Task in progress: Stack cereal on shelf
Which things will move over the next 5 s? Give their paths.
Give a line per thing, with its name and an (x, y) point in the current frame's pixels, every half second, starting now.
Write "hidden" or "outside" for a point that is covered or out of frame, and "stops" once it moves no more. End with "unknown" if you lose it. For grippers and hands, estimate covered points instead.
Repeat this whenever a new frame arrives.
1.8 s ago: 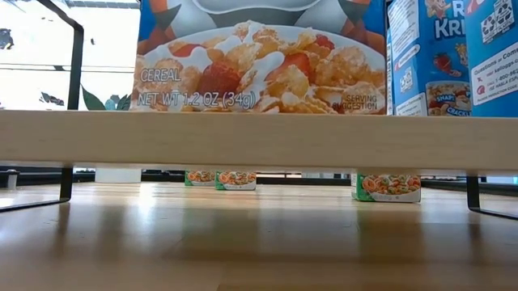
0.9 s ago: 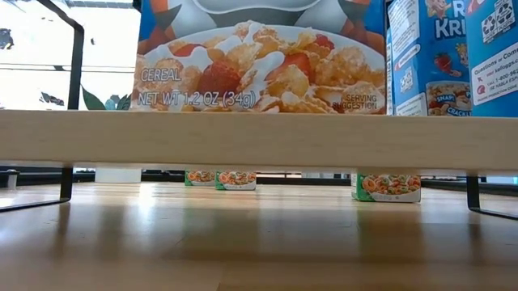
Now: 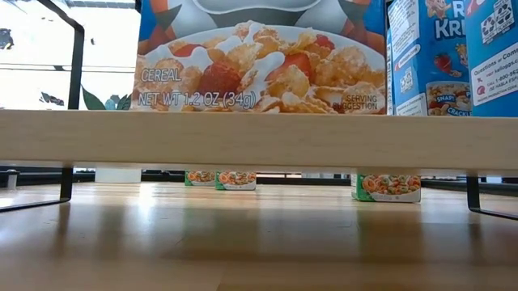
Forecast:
wooden shelf with black frame: (263, 141) (263, 141) (263, 141) (263, 141) (263, 141) (263, 141) (262, 140) (256, 140) (249, 139) stops

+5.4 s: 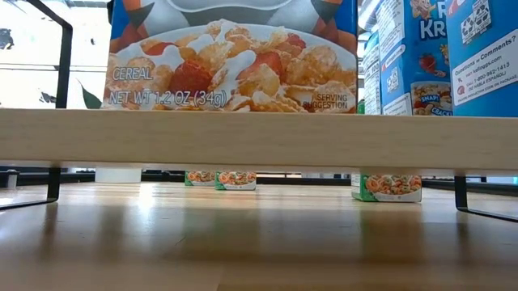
green cereal box: (387, 154) (383, 138) (367, 106) (352, 93) hidden hidden hidden hidden hidden hidden (83, 4)

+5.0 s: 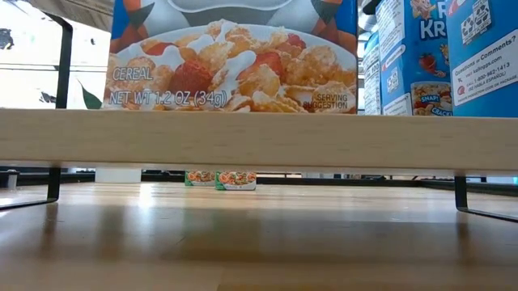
green cereal box: (83, 4) (60, 11) (44, 18) (47, 27) (49, 35) (34, 44) (8, 52) (2, 53) stops
wooden shelf with black frame: (249, 139) (249, 139) (249, 139) (258, 141) (267, 142) (273, 143) stops

